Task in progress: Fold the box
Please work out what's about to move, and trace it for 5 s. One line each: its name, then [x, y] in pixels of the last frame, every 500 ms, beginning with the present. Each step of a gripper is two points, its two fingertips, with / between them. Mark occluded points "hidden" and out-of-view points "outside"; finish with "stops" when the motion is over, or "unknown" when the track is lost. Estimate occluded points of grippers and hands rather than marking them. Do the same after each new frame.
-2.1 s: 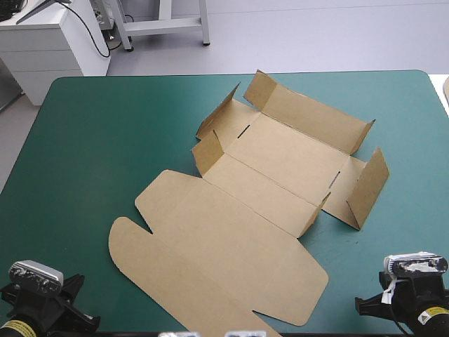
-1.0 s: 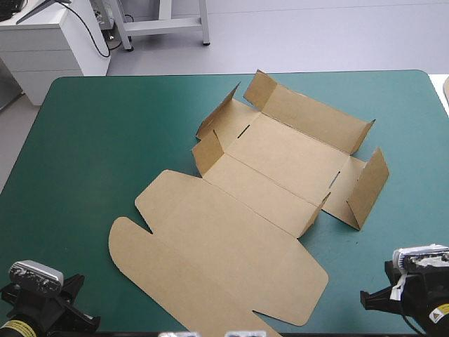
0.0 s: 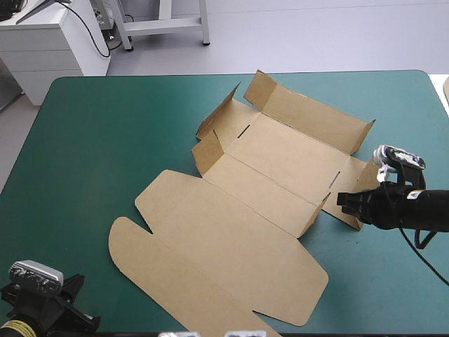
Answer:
brown cardboard box: [251, 208] [251, 208] [251, 208] [254, 204] [265, 188] [259, 192] [242, 211] [224, 236] [228, 240] stops
right gripper: [344, 210]/[347, 205] [327, 204]/[338, 210] [312, 205]/[323, 212] [321, 203]/[325, 205] [326, 153]/[328, 155] [296, 138]/[298, 138] [250, 135]/[251, 132] [225, 155]/[225, 151] [228, 160]/[229, 150] [302, 117]/[307, 112] [376, 149]/[382, 147]

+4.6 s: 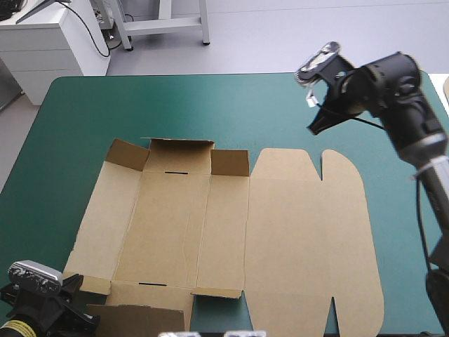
brown cardboard box: [228, 240] [228, 240] [228, 240] [228, 240] [228, 240] [228, 240] [228, 240] [229, 240] [227, 236] [233, 225] [251, 218]
left gripper: [77, 275]/[83, 277] [76, 275]/[83, 277] [85, 235]/[91, 237] [92, 195]/[98, 198] [85, 205]/[91, 210] [78, 215]/[84, 222] [83, 228]/[91, 233] [100, 238]/[108, 239] [104, 228]/[107, 230] [120, 180]/[123, 182] [164, 138]/[167, 141]
right gripper: [333, 103]/[339, 100] [394, 168]/[400, 167] [393, 190]/[399, 189] [391, 210]/[397, 209] [390, 210]/[397, 209] [390, 210]/[396, 210] [389, 211]/[395, 210] [389, 213]/[395, 213] [389, 216]/[396, 215] [388, 216]/[394, 215] [384, 216]/[391, 215]

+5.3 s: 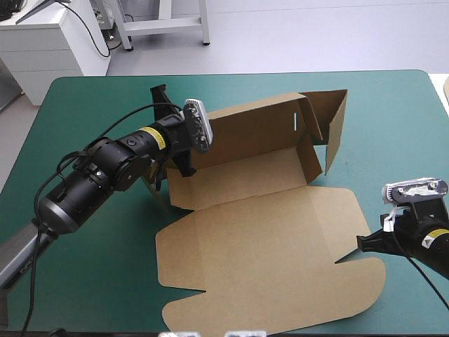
brown cardboard box: [262, 218] [269, 230] [281, 228] [283, 229] [282, 229] [281, 230] [281, 230] [281, 230] [281, 230] [281, 229] [285, 229]
left gripper: [199, 128]/[201, 132] [234, 137]/[235, 142] [249, 141]/[249, 145] [253, 143]/[253, 147] stops
right gripper: [382, 216]/[388, 215] [382, 200]/[388, 199] [372, 159]/[379, 158] [365, 103]/[371, 102] [355, 110]/[361, 111] [347, 137]/[351, 139] [340, 155]/[344, 157] [340, 165]/[343, 167] [340, 165]/[344, 167] [321, 162]/[335, 165] [326, 155]/[340, 156]

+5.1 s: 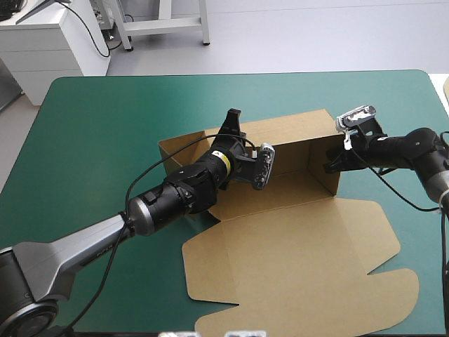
brown cardboard box: [286, 230] [289, 230] [288, 228] [266, 226] [254, 229] [257, 230] [254, 227] [255, 224] [261, 209] [267, 195] [272, 182]
left gripper: [254, 142]/[254, 148] [285, 134]/[282, 161] [302, 144]/[305, 152] [168, 125]/[171, 129] [76, 127]/[81, 129] [70, 137]/[75, 139] [70, 142]/[75, 144] [79, 143]/[83, 146] [105, 135]/[108, 138] [131, 126]/[133, 130] [152, 118]/[153, 122]
right gripper: [327, 153]/[341, 154] [328, 150]/[341, 152] [330, 149]/[342, 151] [324, 149]/[335, 151] [311, 152]/[321, 153] [306, 145]/[315, 145] [304, 135]/[316, 135] [305, 143]/[320, 143] [316, 131]/[330, 131] [328, 120]/[340, 120] [336, 110]/[347, 111]

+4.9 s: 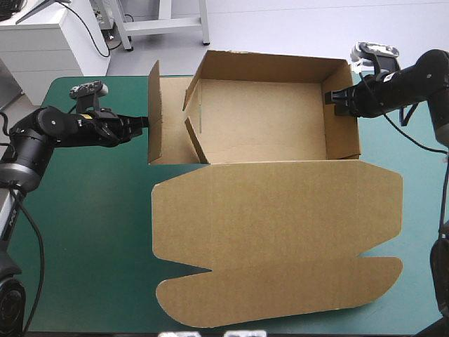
brown cardboard box: [272, 184] [266, 183] [240, 199] [240, 200] [236, 205] [223, 216] [220, 224] [219, 231] stops
left gripper: [149, 120]/[151, 124] [158, 115]/[159, 119] [169, 124]/[169, 127] [170, 132]/[170, 137] [165, 145]/[168, 149] [146, 153]/[160, 153] [146, 158]/[160, 158] [152, 164]/[163, 165] [153, 170]/[170, 171] [147, 162]/[172, 164] [132, 139]/[156, 141]
right gripper: [336, 111]/[347, 112] [329, 109]/[340, 111] [297, 119]/[308, 121] [294, 120]/[306, 122] [291, 127]/[302, 129] [279, 138]/[289, 139] [278, 147]/[287, 148] [276, 158]/[286, 158] [275, 163]/[290, 163] [275, 153]/[294, 152] [272, 148]/[293, 146]

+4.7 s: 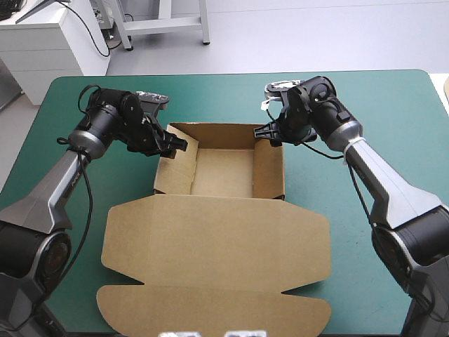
brown cardboard box: [217, 234] [217, 234] [217, 235] [221, 236] [275, 225] [329, 213] [380, 202] stops
left gripper: [144, 153]/[170, 156] [122, 129]/[146, 130] [104, 130]/[116, 132] [90, 208]/[98, 210] [90, 231]/[97, 233] [89, 253]/[96, 255] [88, 275]/[95, 278] [87, 279]/[94, 282] [87, 271]/[94, 273] [86, 280]/[93, 282] [86, 280]/[93, 282]
right gripper: [275, 145]/[295, 144] [270, 149]/[292, 147] [266, 159]/[288, 157] [272, 161]/[279, 160] outside outside outside outside outside [393, 255]/[400, 254] [372, 269]/[378, 267]

